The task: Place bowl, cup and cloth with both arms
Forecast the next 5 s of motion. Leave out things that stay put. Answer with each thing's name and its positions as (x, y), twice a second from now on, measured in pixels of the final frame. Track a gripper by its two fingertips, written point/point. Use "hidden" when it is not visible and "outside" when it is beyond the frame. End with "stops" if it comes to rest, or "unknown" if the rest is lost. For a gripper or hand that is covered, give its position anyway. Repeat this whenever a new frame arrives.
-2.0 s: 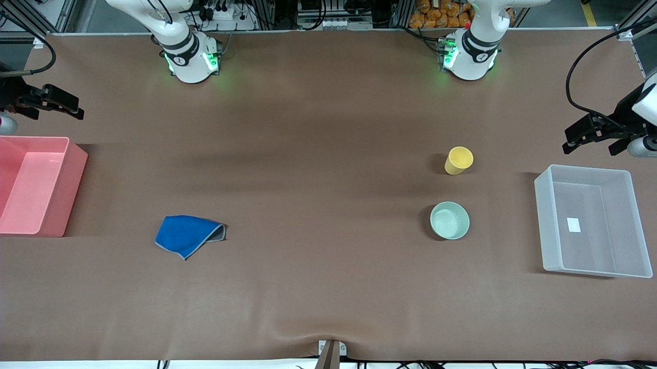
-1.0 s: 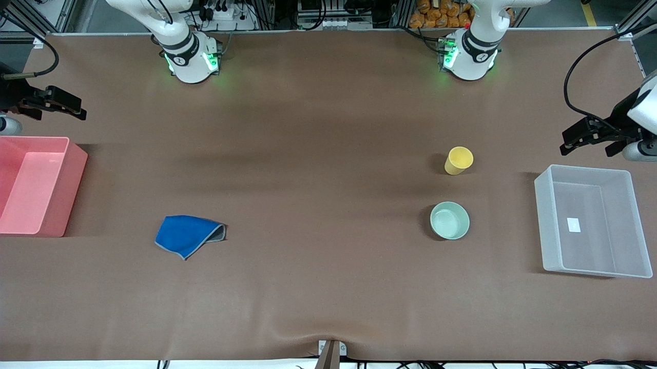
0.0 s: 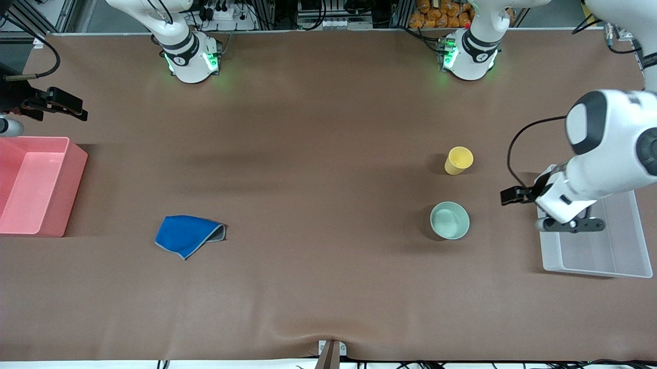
pale green bowl: (450, 220) (450, 220) (450, 220) (450, 220) (450, 220) (450, 230) (500, 235) (578, 211) (599, 193) (579, 196) (574, 199)
robot's left gripper: (503, 203)/(536, 203) (478, 220)/(508, 220) (468, 224)/(496, 224) (464, 225)/(491, 224) (456, 223)/(473, 222) (464, 228)/(465, 228) (514, 232)/(515, 232) (591, 211)/(592, 211) (614, 195)/(615, 195) (594, 199)/(595, 199) (579, 205)/(583, 205)
robot's right gripper: (45, 116)/(85, 116) (59, 121)/(98, 121) (77, 127)/(116, 127) (91, 132)/(128, 134) (113, 175)/(147, 177) (130, 210)/(159, 216) (149, 219)/(174, 229) (161, 220)/(185, 230) (160, 222)/(184, 233) (173, 228)/(183, 234) (176, 229)/(183, 233)

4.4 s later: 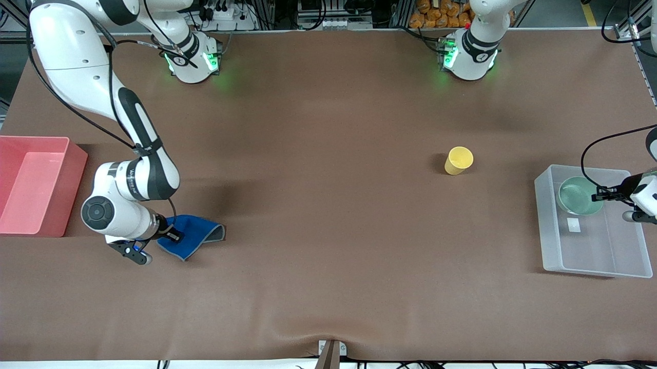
pale green bowl: (580, 196) (575, 199) (569, 202) stops
yellow cup: (459, 160) (459, 160) (459, 160) (459, 160) (459, 160) (459, 160) (459, 160) (459, 160) (463, 162) (479, 171) (535, 186)
blue cloth: (189, 235) (189, 234) (190, 233) (185, 227) (152, 199) (120, 175) (102, 163) (82, 153) (60, 149) (32, 152) (11, 158)
robot's left gripper: (594, 199)/(595, 199) (581, 204)/(583, 204) (583, 213)/(605, 216) (568, 216)/(597, 218) (503, 208)/(532, 207) (479, 182)/(507, 182) (459, 164)/(486, 164) (461, 158)/(485, 159) (468, 160)/(474, 160) (477, 166)/(478, 166) (553, 180)/(554, 180)
robot's right gripper: (171, 227)/(183, 234) (176, 229)/(183, 233) (180, 231)/(181, 231) (173, 222)/(174, 223) (138, 198)/(140, 199) (102, 174)/(105, 175) (75, 160)/(78, 160) (63, 155)/(65, 155) (51, 152)/(53, 152) (20, 155)/(23, 155) outside

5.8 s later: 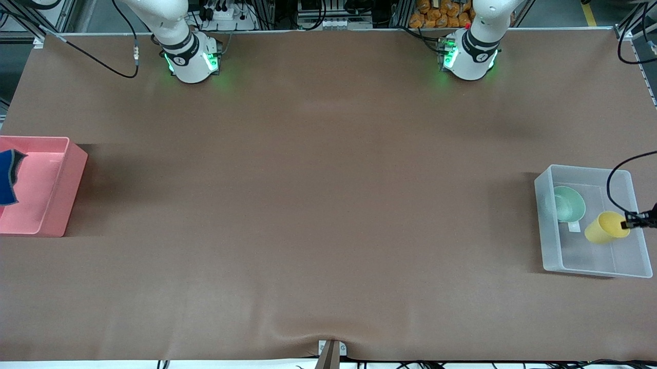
yellow cup: (607, 228) (592, 243) (581, 253) stops
blue cloth: (5, 176) (36, 197) stops
robot's left gripper: (624, 225)/(625, 225) (607, 241)/(608, 241) (592, 249)/(598, 249) (588, 250)/(616, 250) (600, 243)/(631, 243) (601, 237)/(636, 237) (570, 225)/(609, 221) (556, 184)/(597, 180) (552, 138)/(595, 136) (557, 134)/(598, 132) (565, 140)/(607, 138)
robot's right gripper: outside outside outside/(13, 180) (11, 195)/(44, 188) (44, 183)/(80, 183) (40, 148)/(77, 154) (25, 116)/(64, 120) (14, 112)/(53, 116) (19, 118)/(57, 122) (17, 120)/(56, 124) (15, 123)/(53, 128)

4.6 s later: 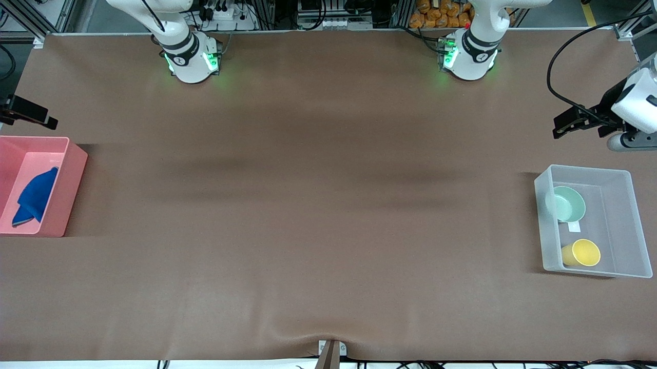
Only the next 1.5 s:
robot's right gripper: (16, 121)/(54, 125) (15, 123)/(53, 128) (17, 128)/(55, 133) (25, 131)/(64, 134)

